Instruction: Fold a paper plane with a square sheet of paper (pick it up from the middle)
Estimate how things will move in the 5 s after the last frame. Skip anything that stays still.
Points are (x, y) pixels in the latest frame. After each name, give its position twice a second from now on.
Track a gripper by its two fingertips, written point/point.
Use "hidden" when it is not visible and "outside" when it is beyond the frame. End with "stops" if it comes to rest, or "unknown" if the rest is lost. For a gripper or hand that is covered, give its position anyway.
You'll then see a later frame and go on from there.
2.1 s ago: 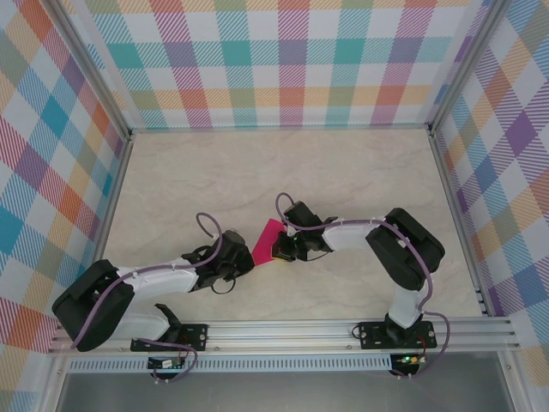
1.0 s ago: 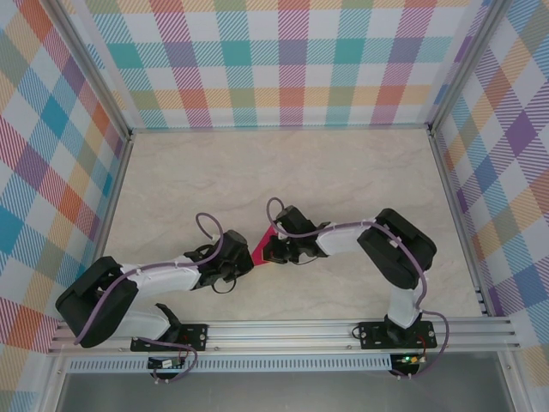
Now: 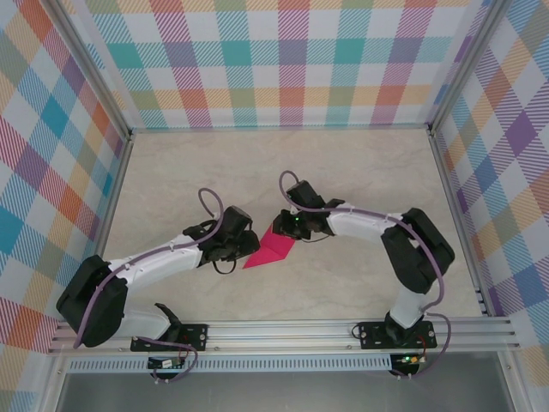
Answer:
red folded paper: (273, 245) (269, 244) (266, 243) (265, 242) (265, 242) (265, 242) (267, 240) (269, 236) (273, 231) (279, 227) (279, 232)
robot's left gripper: (240, 249)/(253, 244) (229, 253)/(246, 247) (237, 251)/(255, 247) (247, 252)/(256, 251) (243, 250)/(250, 249) (242, 249)/(249, 249) (242, 249)/(249, 249) (238, 247)/(246, 246) (231, 237)/(254, 233) (236, 224)/(262, 230) (246, 228)/(266, 241)
robot's right gripper: (275, 231)/(281, 233) (269, 235)/(277, 236) (258, 234)/(268, 233) (273, 228)/(290, 232) (272, 240)/(288, 248) (267, 243)/(281, 250) (264, 243)/(277, 249) (262, 248)/(265, 249) (278, 239)/(278, 239) (275, 228)/(275, 228) (270, 230)/(271, 230)

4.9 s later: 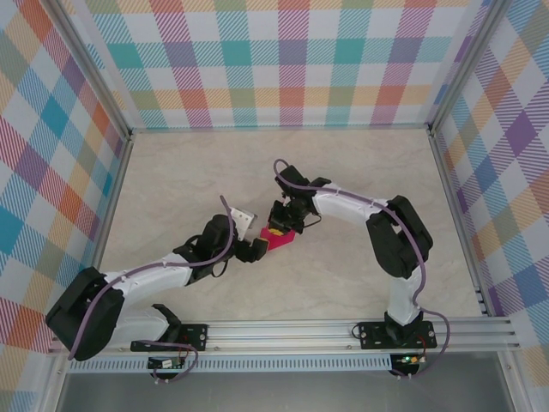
robot's left gripper: (243, 229)/(264, 240) (256, 232)/(268, 242) (262, 231)/(267, 236) (266, 237)/(269, 239) (267, 245)/(270, 246) (271, 248)/(273, 249) (274, 251)/(275, 252) (275, 252)/(277, 252) (271, 250)/(276, 252) (267, 246)/(269, 246) (270, 242)/(270, 242)
robot's right gripper: (272, 231)/(272, 231) (273, 228)/(273, 228) (269, 227)/(274, 230) (276, 217)/(292, 228) (282, 228)/(297, 237) (275, 229)/(286, 232) (276, 234)/(286, 236) stops

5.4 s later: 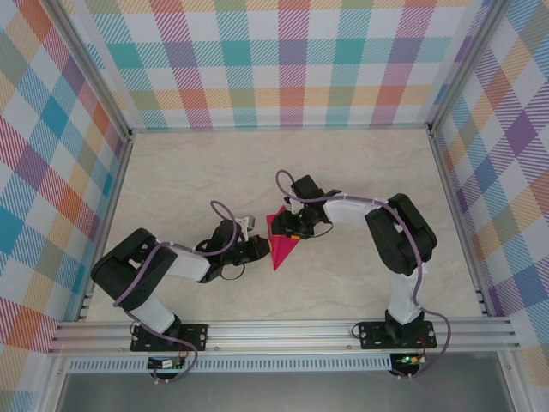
robot's right gripper: (274, 234)/(288, 237) (275, 235)/(288, 237) (274, 235)/(287, 237) (278, 236)/(289, 237) (278, 236)/(289, 237) (280, 237)/(289, 238) (281, 237)/(290, 239) (282, 237)/(290, 239) (281, 236)/(289, 237) (292, 227)/(301, 229) (281, 234)/(282, 235)

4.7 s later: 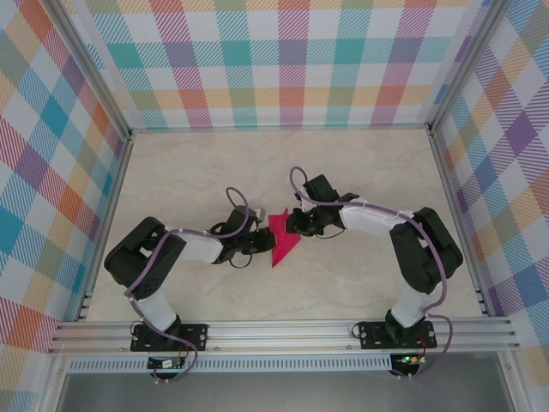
robot's right gripper: (287, 230)/(290, 231) (281, 236)/(281, 236) (286, 225)/(287, 225) (287, 221)/(287, 221) (278, 227)/(278, 227) (291, 206)/(291, 206) (292, 220)/(292, 220) (278, 250)/(278, 250) (275, 252)/(275, 252) (275, 260)/(275, 260) (284, 236)/(284, 236)

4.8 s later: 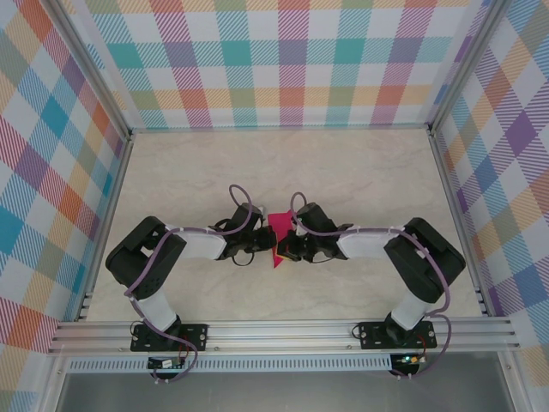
robot's left gripper: (274, 241)/(274, 241) (274, 241)/(274, 241) (273, 241)/(273, 241) (278, 244)/(280, 243) (274, 254)/(275, 254) (275, 254)/(275, 253) (274, 262)/(275, 262) (274, 263)/(274, 263) (275, 256)/(275, 256) (279, 256)/(279, 256) (279, 261)/(279, 261)
robot's right gripper: (277, 253)/(277, 253) (279, 223)/(279, 223) (281, 232)/(281, 232) stops

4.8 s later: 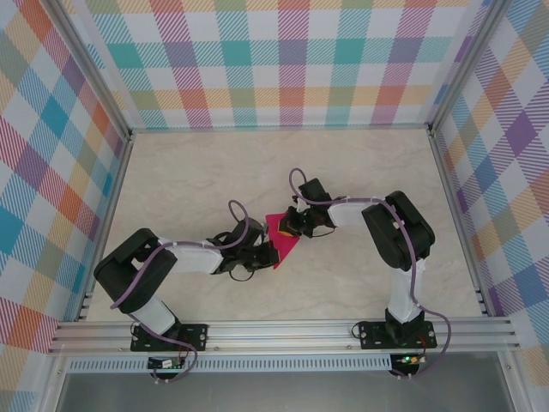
red folded paper: (281, 236) (281, 236) (282, 235) (290, 233) stops
robot's left gripper: (278, 260)/(278, 260) (280, 264)/(280, 264) (274, 277)/(274, 277) (274, 255)/(274, 255) (281, 255)/(281, 255) stops
robot's right gripper: (280, 232)/(280, 232) (279, 233)/(279, 233) (279, 233)/(279, 233) (292, 229)/(292, 229) (293, 228)/(293, 228) (293, 228)/(293, 228) (293, 228)/(293, 228) (286, 232)/(286, 232) (282, 248)/(282, 248) stops

